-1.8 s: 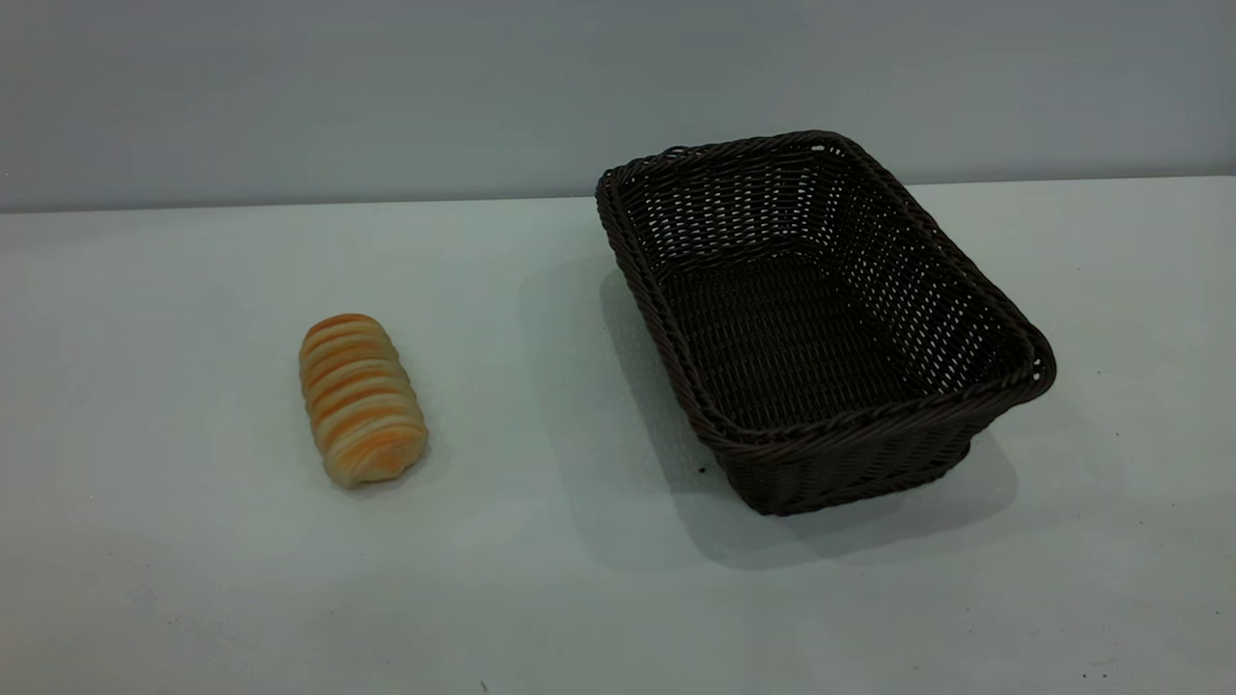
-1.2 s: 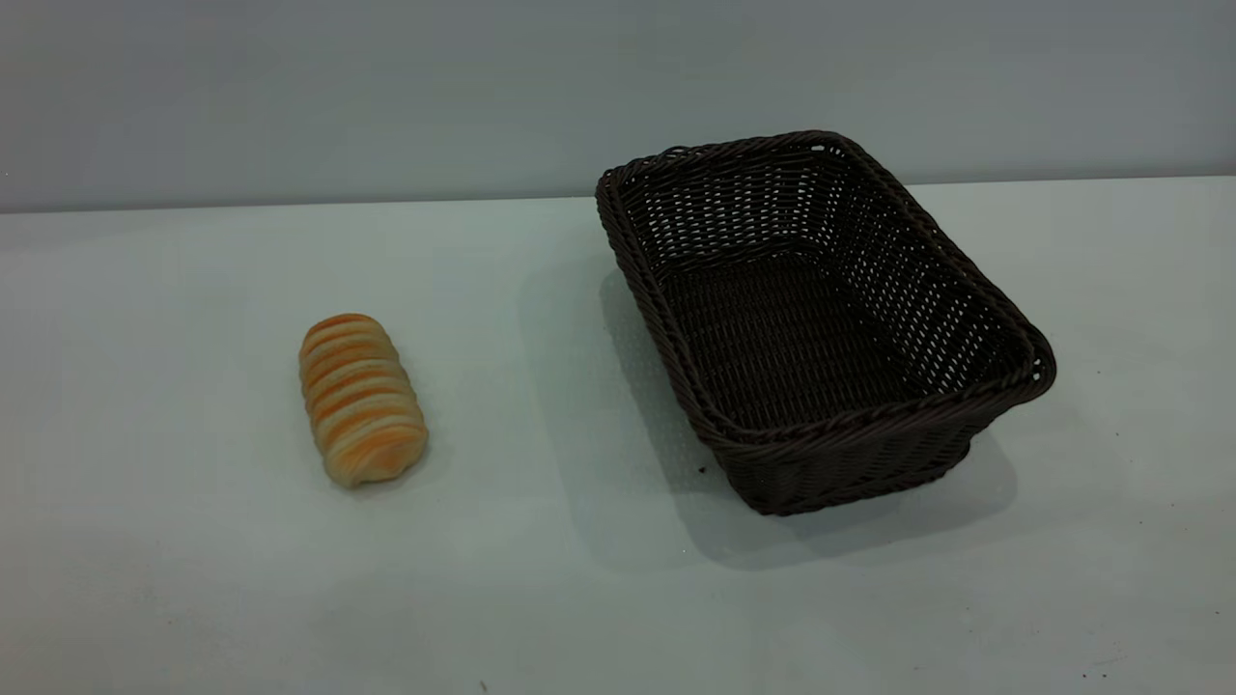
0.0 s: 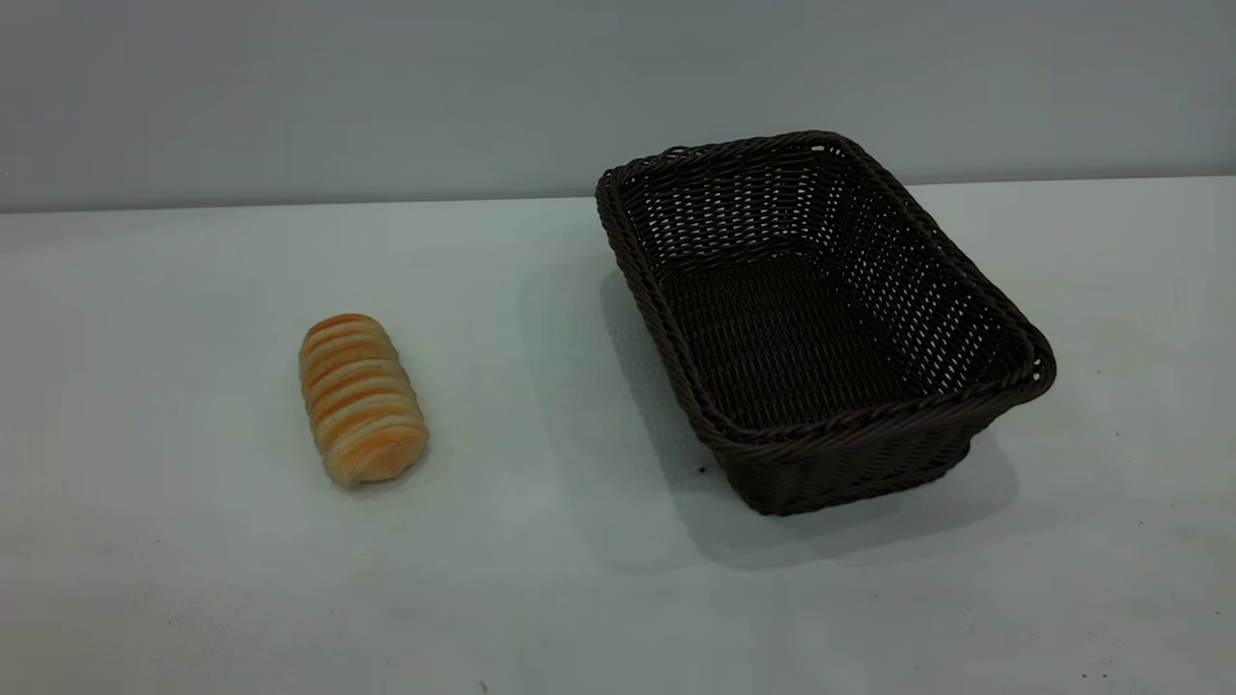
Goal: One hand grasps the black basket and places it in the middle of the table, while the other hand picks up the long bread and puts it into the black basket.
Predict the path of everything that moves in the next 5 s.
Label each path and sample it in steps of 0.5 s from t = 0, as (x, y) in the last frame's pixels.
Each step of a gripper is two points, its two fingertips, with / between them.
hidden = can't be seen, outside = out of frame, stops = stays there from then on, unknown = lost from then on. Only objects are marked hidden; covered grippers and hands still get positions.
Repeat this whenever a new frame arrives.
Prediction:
black wicker basket: (819, 320) (819, 320) (819, 320) (819, 320) (819, 320) (782, 330) (711, 355) (684, 395) (667, 435) (659, 465) (649, 473)
robot's right gripper: outside outside (1066, 354)/(1135, 334) (917, 412)/(1010, 443) (915, 374)/(990, 434) (885, 397)/(951, 458) (921, 418)/(933, 429) (881, 368)/(894, 372) (899, 419)/(912, 421) (877, 417)/(891, 419) (856, 410)/(925, 425)

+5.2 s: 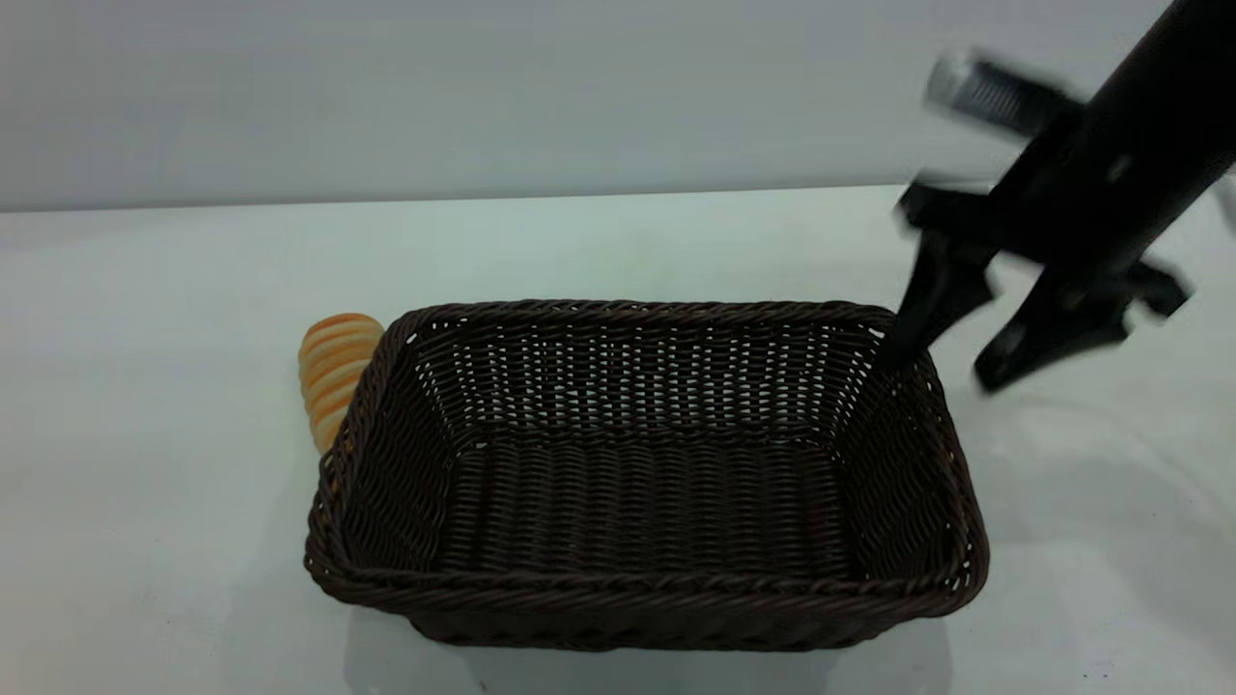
long ridged bread: (363, 400) (363, 400) (363, 400) (363, 400) (352, 388) (337, 330) (462, 275) (627, 456) (663, 466) (700, 476) (701, 477)
robot's left gripper: outside outside outside/(1, 192) (237, 312)/(307, 286) (325, 377)/(377, 356) (297, 249)/(306, 248) (485, 201)/(492, 200) (586, 306)/(634, 312) (450, 33)/(521, 59) outside outside
robot's right gripper: (893, 359)/(972, 382) (1193, 211)/outside outside outside outside outside outside outside outside outside outside

